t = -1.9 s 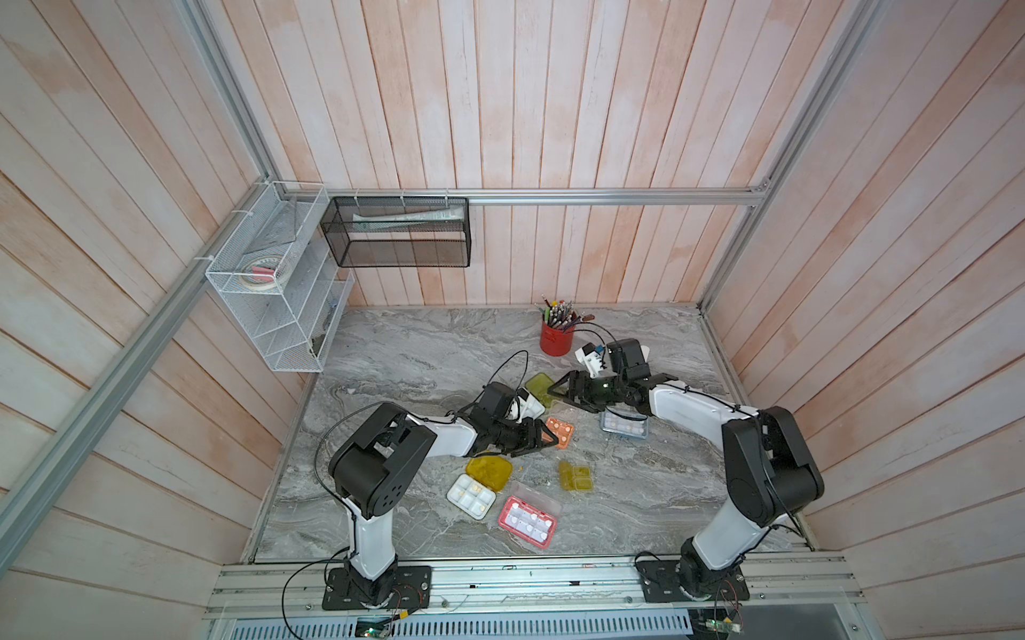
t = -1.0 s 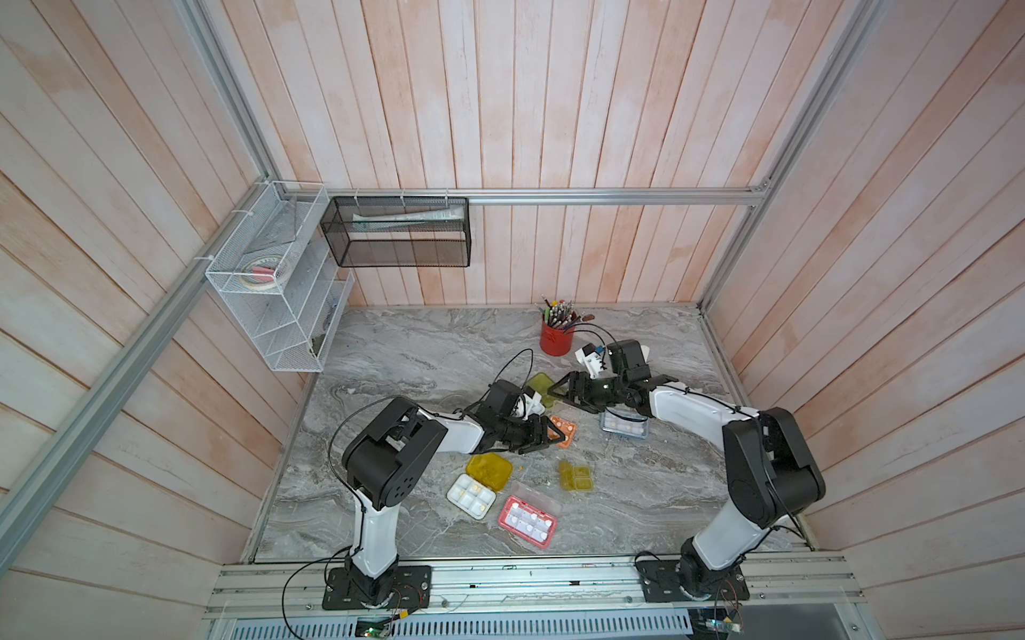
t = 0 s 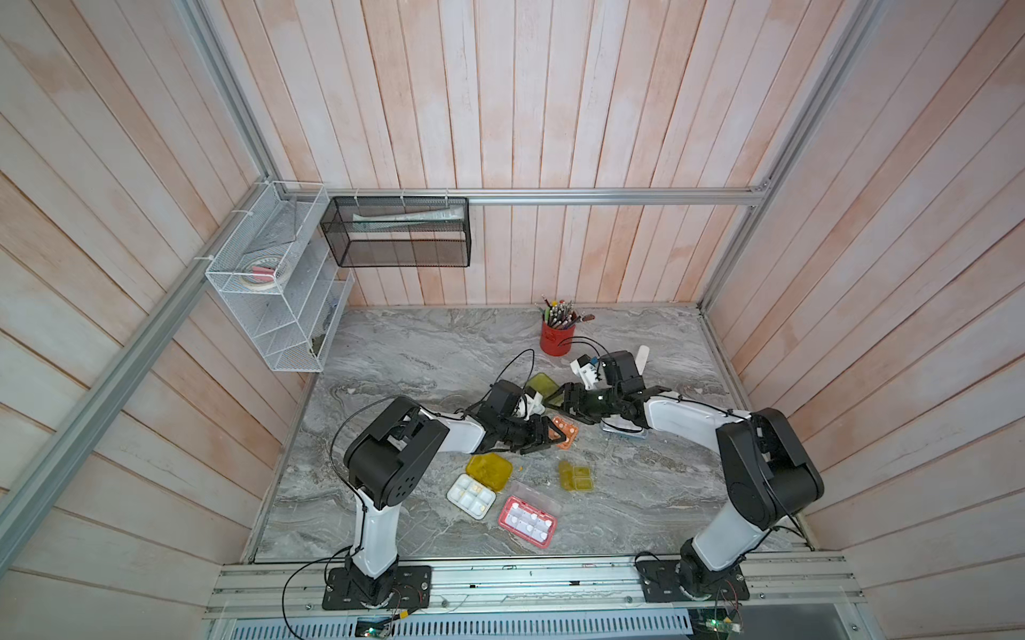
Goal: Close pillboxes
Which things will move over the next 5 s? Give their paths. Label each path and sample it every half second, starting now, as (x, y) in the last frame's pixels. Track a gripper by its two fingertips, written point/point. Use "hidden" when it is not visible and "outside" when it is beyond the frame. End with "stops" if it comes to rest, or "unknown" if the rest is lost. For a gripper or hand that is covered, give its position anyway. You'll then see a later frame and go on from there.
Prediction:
robot's right gripper: (544, 403)/(558, 411) (546, 406)/(562, 414) (552, 394)/(568, 402) (562, 422)/(579, 431) (564, 432)/(580, 441) (577, 428)/(593, 439) (577, 436)/(592, 447) (577, 436)/(592, 446) (577, 439)/(590, 448) (575, 436)/(587, 444) (571, 434)/(581, 440)

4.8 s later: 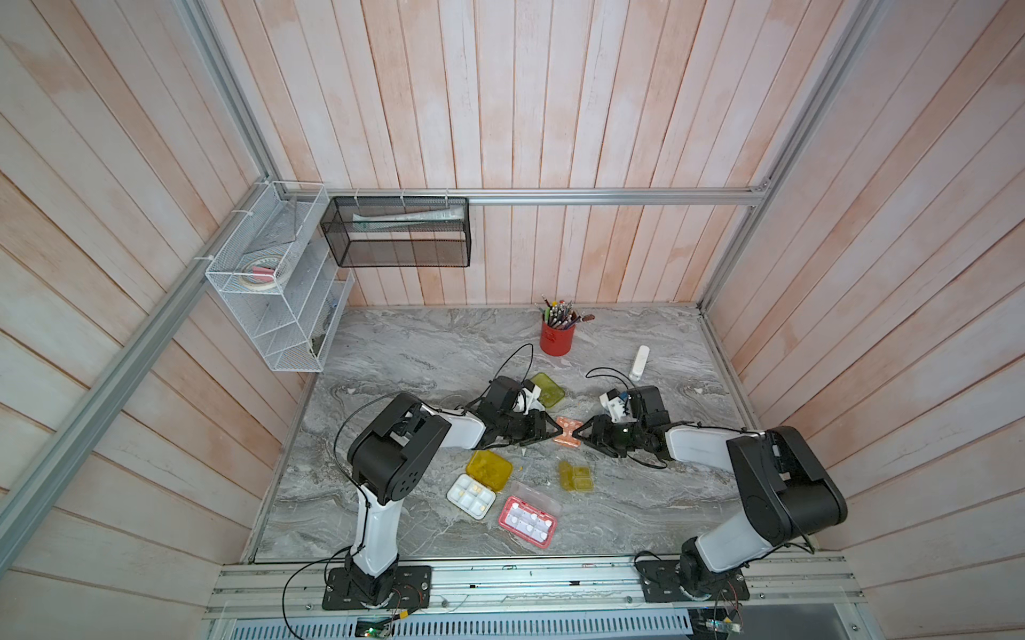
small orange pillbox: (569, 432) (569, 432) (569, 432) (569, 432) (569, 432) (571, 432) (576, 432) (582, 429) (588, 426) stops
robot's left gripper: (549, 435)/(562, 431) (551, 435)/(562, 432) (553, 434)/(562, 432) (554, 433)/(562, 432) (554, 432)/(562, 432) (553, 432)/(566, 430) (560, 441)/(572, 439) (570, 441)/(580, 439) (575, 432)/(585, 430) (576, 422)/(586, 420) (575, 412)/(585, 410)
robot's right gripper: (573, 435)/(584, 442) (571, 435)/(581, 440) (570, 435)/(579, 439) (570, 435)/(579, 439) (570, 435)/(579, 438) (572, 429)/(585, 433) (576, 425)/(590, 429) (588, 429)/(602, 435) stops

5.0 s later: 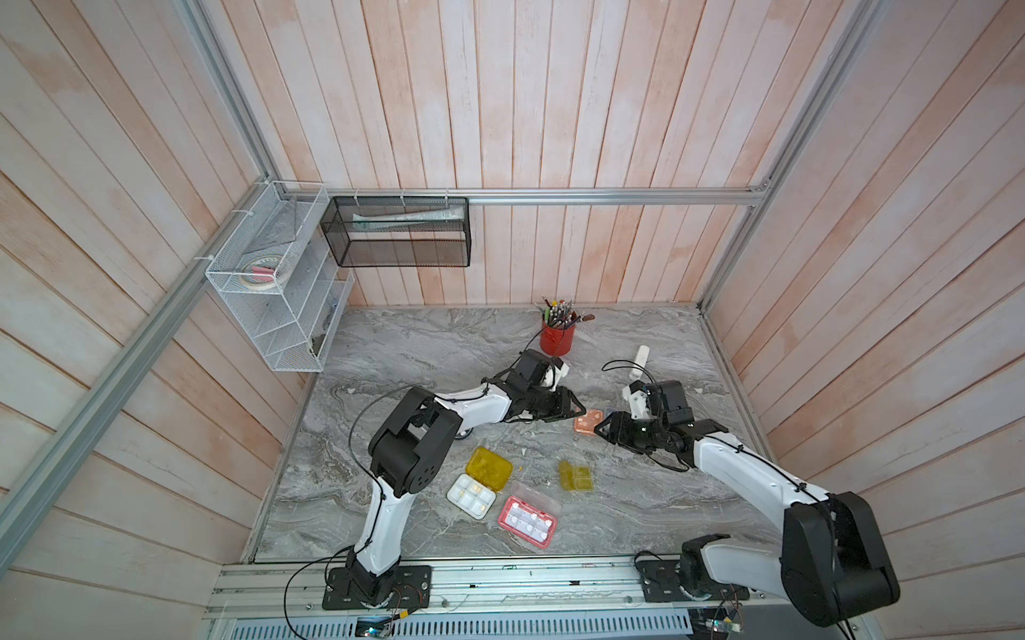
robot's left gripper: (575, 414)/(585, 412) (545, 393)/(558, 390) (507, 381)/(521, 375) (508, 381)/(522, 374) (511, 384)/(524, 377) (515, 395)/(528, 388) (524, 410)/(538, 404) (521, 404)/(534, 397) (520, 375)/(533, 368) stops
robot's right gripper: (595, 430)/(610, 436) (588, 430)/(602, 437) (581, 431)/(596, 437) (582, 431)/(597, 437) (583, 431)/(599, 437) (584, 428)/(599, 434) (581, 420)/(597, 427) (569, 407)/(583, 413) (558, 432)/(572, 439) (557, 434)/(571, 441) (556, 440)/(570, 447)

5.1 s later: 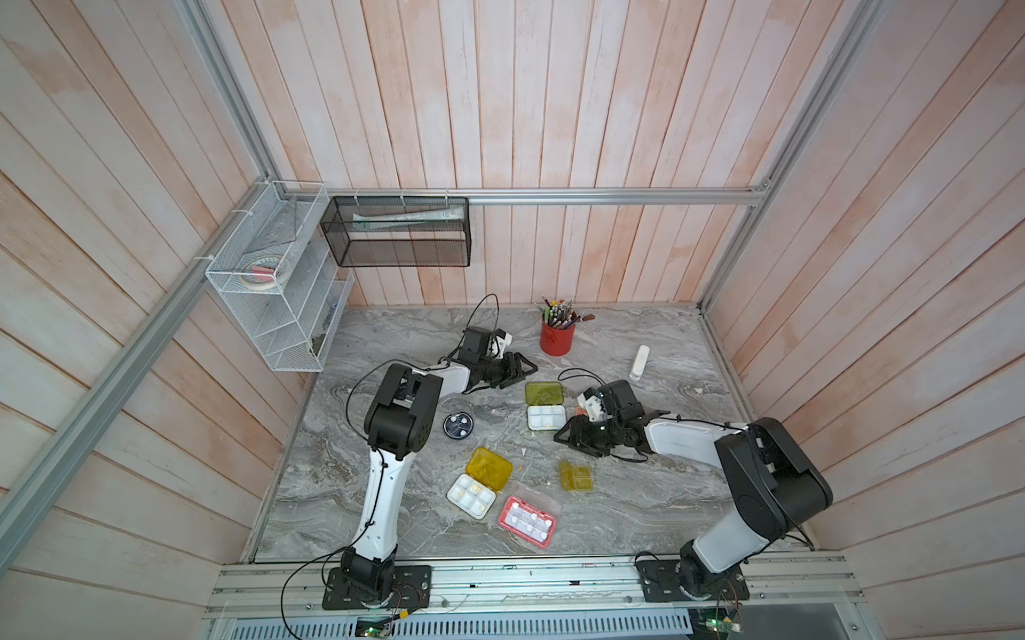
robot's right gripper: (555, 439)/(568, 445) (549, 430)/(563, 436) (550, 429)/(563, 434) (549, 427)/(562, 432) (549, 427)/(562, 432) (549, 427)/(562, 432) (549, 427)/(562, 432) (549, 426)/(562, 431) (549, 427)/(562, 432) (552, 425)/(566, 431) (555, 408)/(569, 413)

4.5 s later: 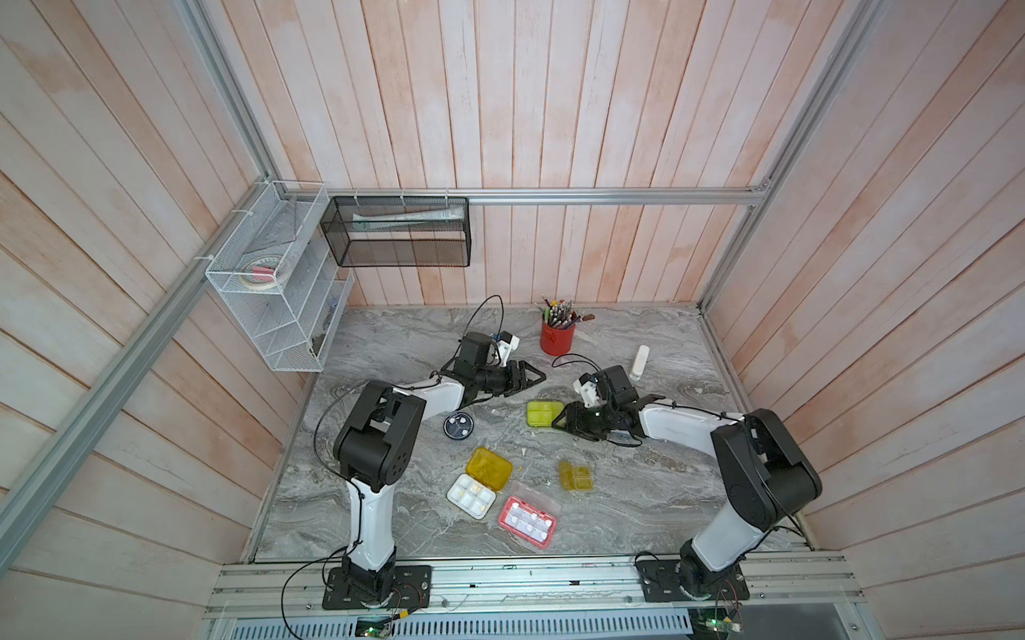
robot's left gripper: (533, 382)/(545, 377) (524, 394)/(538, 389) (520, 406)/(535, 400) (524, 409)/(538, 403) (525, 411)/(539, 404) (524, 412)/(538, 406) stops
robot's right gripper: (552, 425)/(566, 431) (555, 408)/(569, 413) (553, 405)/(567, 410) (553, 408)/(567, 413) (550, 411)/(564, 415) stops

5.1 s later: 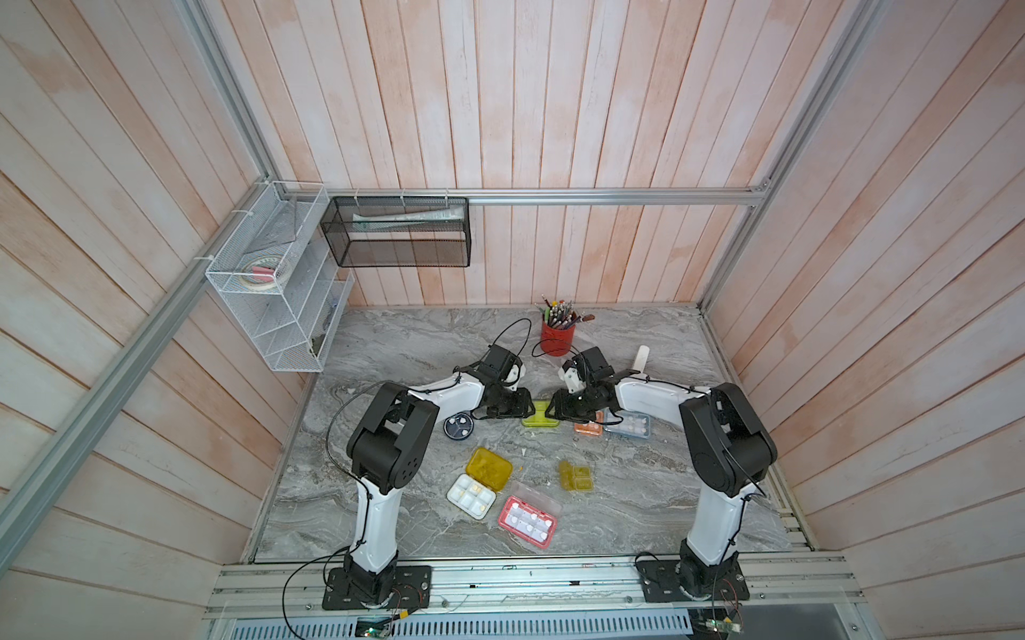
robot's left gripper: (521, 413)/(534, 413) (520, 414)/(533, 411) (520, 415)/(533, 410) (523, 416)/(536, 411) (532, 416)/(545, 412) (534, 416)/(547, 412) (529, 401)/(544, 399) (537, 438)/(553, 439) (481, 403)/(503, 401) (422, 439)/(444, 427) (435, 437)/(452, 426)
robot's right gripper: (545, 415)/(558, 417) (545, 415)/(560, 417) (550, 404)/(566, 405) (560, 391)/(575, 392) (560, 394)/(575, 395) (562, 396)/(577, 398) (566, 417)/(581, 420) (580, 447)/(597, 451) (583, 454)/(600, 459) (568, 438)/(584, 443) (560, 430)/(576, 433)

